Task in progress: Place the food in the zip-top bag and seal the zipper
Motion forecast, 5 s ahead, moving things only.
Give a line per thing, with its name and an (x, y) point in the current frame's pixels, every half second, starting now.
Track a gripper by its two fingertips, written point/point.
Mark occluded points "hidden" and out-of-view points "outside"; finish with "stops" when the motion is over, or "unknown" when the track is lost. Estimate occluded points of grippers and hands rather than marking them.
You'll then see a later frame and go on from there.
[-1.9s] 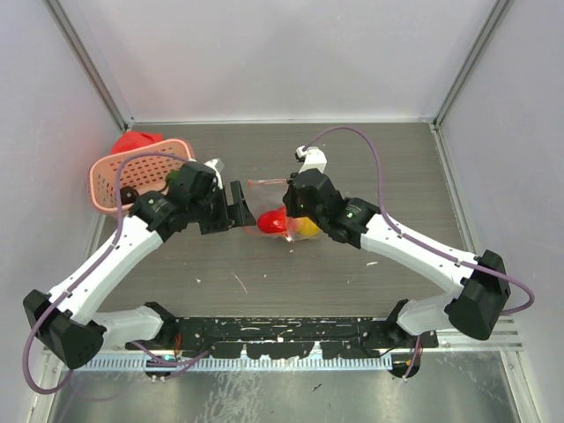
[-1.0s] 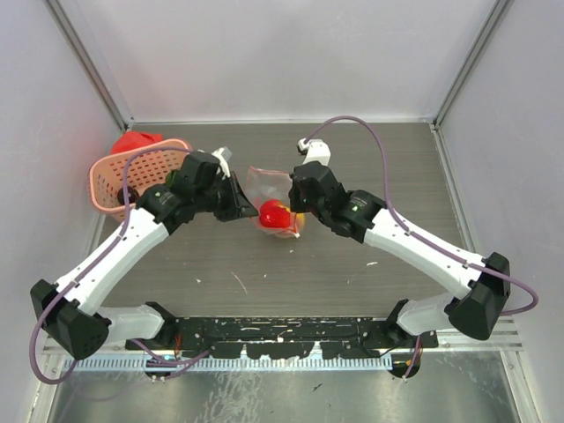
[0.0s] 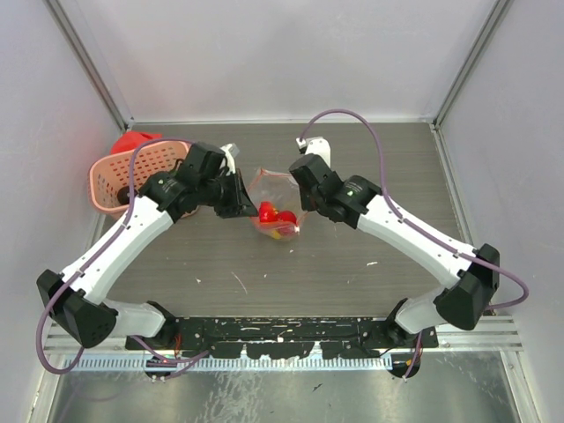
clear zip-top bag: (276, 204) (285, 202) (301, 203) stops
red apple: (268, 212) (279, 209) (300, 204) stops
red pepper: (285, 222) (296, 219) (314, 217) (314, 220) stops
yellow-orange peach: (277, 228) (287, 213) (310, 201) (307, 206) (309, 206) (312, 206) (313, 205) (313, 205) hidden hidden hidden
robot's left gripper: (256, 213)/(257, 213) (257, 207)/(258, 207) (252, 205)/(264, 203) (204, 185)/(229, 179) (153, 189)/(179, 175) (154, 196)/(178, 182) (164, 201)/(187, 187) (168, 209)/(190, 195) (169, 210)/(188, 198) (159, 195)/(177, 185) (162, 177)/(178, 170)
robot's right gripper: (310, 195)/(311, 195) (322, 190)/(322, 190) (321, 189)/(322, 189) (320, 190)/(321, 190) (319, 191)/(320, 191) (319, 194)/(319, 193) (318, 193)/(319, 193) stops

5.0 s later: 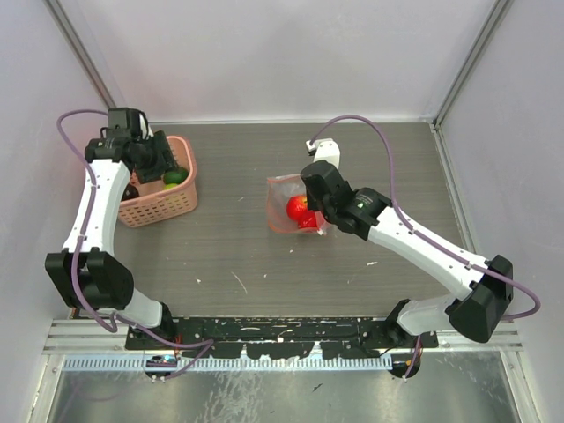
green apple: (171, 190) hidden hidden hidden hidden (164, 176) (181, 166) (230, 170) (273, 191) (285, 196) (284, 193)
robot's left gripper: (161, 177)/(179, 169) (155, 190)/(179, 177) (156, 197)/(180, 185) (162, 204)/(185, 192) (164, 204)/(184, 194) (151, 183)/(174, 172) (163, 168)/(188, 161) (218, 177)/(243, 180) (263, 196)/(285, 208) (270, 201)/(293, 211) (268, 194)/(293, 199)
robot's right gripper: (314, 192)/(314, 192) (313, 192)/(314, 192) (311, 194)/(311, 194) (309, 194)/(310, 194) (309, 195)/(309, 195) (309, 195)/(309, 195) (309, 195)/(310, 195) (309, 194)/(309, 193) (307, 194)/(308, 194) (307, 195)/(307, 195) (302, 198)/(302, 198)

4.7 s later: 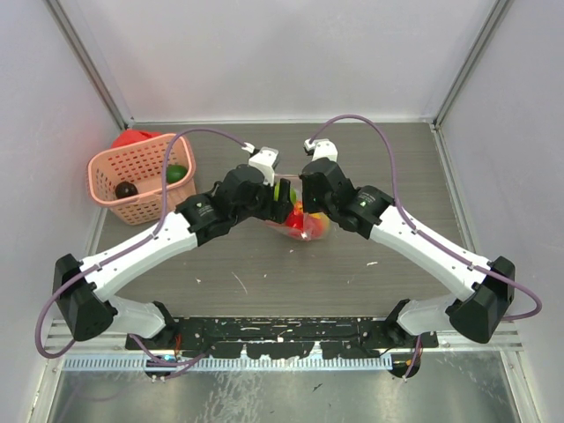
clear zip-top bag: (298, 208) (296, 210) (295, 210) (292, 208) (290, 210) (287, 211) (285, 211) (295, 211) (296, 211) (296, 210) (301, 211)
green apple: (284, 195) (284, 191) (285, 206) (280, 207) (279, 210) (279, 212) (293, 209) (303, 206) (307, 207) (307, 206) (314, 204)
red apple: (295, 216) (292, 215) (291, 218) (290, 220) (291, 221) (290, 225) (271, 226) (285, 220) (286, 217) (287, 215) (295, 214)
red pepper: (307, 227) (304, 229) (303, 229) (301, 229) (300, 231) (294, 236) (291, 236) (300, 234) (299, 233) (299, 231) (306, 229)
yellow-orange peach: (318, 223) (317, 227) (316, 228) (312, 225) (308, 224) (297, 227) (284, 245) (313, 232) (314, 233) (314, 230) (323, 226)
robot's left gripper: (266, 198)/(291, 206) (268, 194)/(293, 199) (262, 194)/(293, 198) (244, 207)/(275, 209) (249, 229)/(270, 228) (277, 224)/(278, 224) (276, 211)/(277, 211) (271, 226)/(272, 225) (271, 222)/(272, 222) (265, 222)/(268, 221) (255, 218)/(271, 217)
robot's right gripper: (305, 196)/(305, 196) (301, 197)/(301, 197) (300, 197)/(301, 196) (300, 196)/(300, 196) (299, 196)/(300, 196) (302, 197)/(303, 197) (320, 196)/(320, 196) (311, 195)/(312, 195) (320, 194)/(321, 194) stops

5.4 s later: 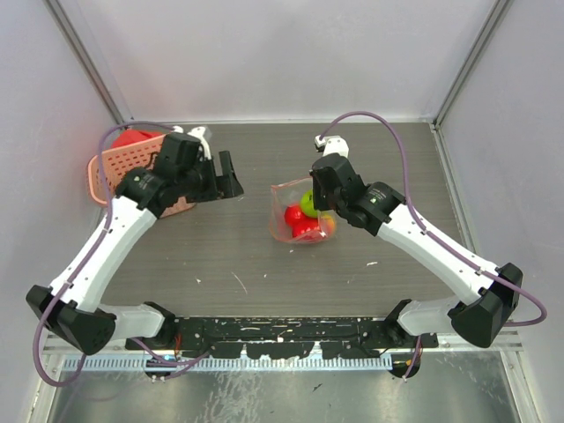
dark green avocado: hidden (175, 174) (175, 174) (175, 174) (175, 175) hidden (166, 171) (167, 167) (189, 172) (225, 185) (265, 196)
robot's left gripper: (214, 194)/(242, 190) (150, 178)/(181, 162) (146, 182)/(166, 156) (157, 189)/(171, 164) (166, 189)/(175, 167) (170, 190)/(178, 172) (162, 186)/(171, 168) (154, 173)/(165, 153) (178, 174)/(193, 158) (216, 182)/(236, 177) (258, 188)/(276, 204)
robot's right gripper: (318, 194)/(318, 193) (316, 193)/(317, 193) (313, 194)/(313, 194) stops

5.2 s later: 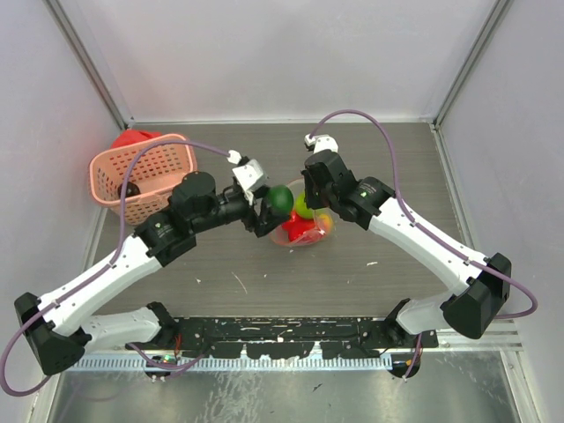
green apple: (308, 205) (308, 207) (309, 208) (309, 207) (306, 207) (306, 207) (305, 207) (295, 211) (297, 210) (305, 206) (314, 203)
dark green avocado: (279, 200) (291, 207) (286, 204) (284, 214) (282, 224) (282, 226) (282, 226) (278, 223) (275, 216) (279, 216) (293, 222)
red apple: (291, 219) (292, 221) (293, 223) (294, 222) (297, 224) (297, 224) (297, 224) (280, 232) (284, 228) (292, 222) (306, 219)
red pepper: (303, 231) (303, 231) (303, 232) (303, 233) (305, 234) (306, 234) (306, 234) (299, 241) (293, 237) (297, 233) (314, 230)
yellow-orange peach: (322, 224) (321, 226) (322, 229) (323, 231) (323, 229) (323, 229) (322, 228) (304, 241) (302, 238) (313, 234) (329, 223)
robot's left gripper: (275, 192)/(289, 213) (289, 201)/(299, 225) (280, 192)/(294, 214) (276, 187)/(295, 213) (264, 190)/(289, 212) (252, 216)/(278, 222) (258, 231)/(271, 230) (270, 227)/(271, 227) (266, 211)/(267, 210) (262, 217)/(263, 217) (252, 214)/(265, 213)

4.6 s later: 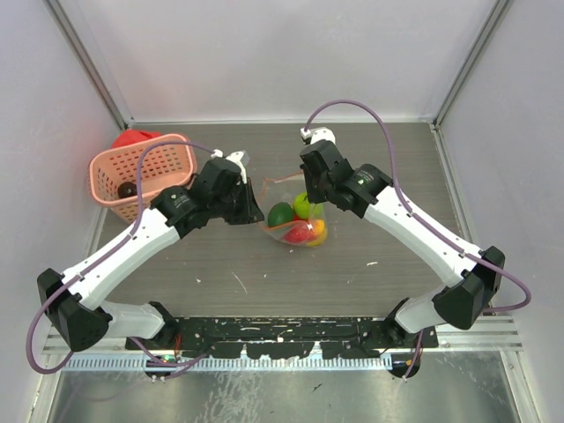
clear zip-top bag: (293, 211) (308, 214) (304, 212) stops
dark green avocado: (280, 216) (296, 224) (290, 222) stops
red apple: (293, 221) (309, 219) (305, 218) (302, 217) stops
red pepper: (299, 233) (318, 229) (313, 230) stops
yellow-orange peach: (316, 234) (332, 220) stops
robot's left gripper: (261, 216)/(263, 216) (244, 211)/(263, 209) (179, 183)/(212, 176) (133, 179)/(166, 167) (128, 184)/(158, 173) (136, 210)/(163, 199) (143, 214)/(167, 204) (149, 215)/(168, 206) (147, 199)/(165, 189) (151, 184)/(169, 173) (185, 175)/(205, 169)

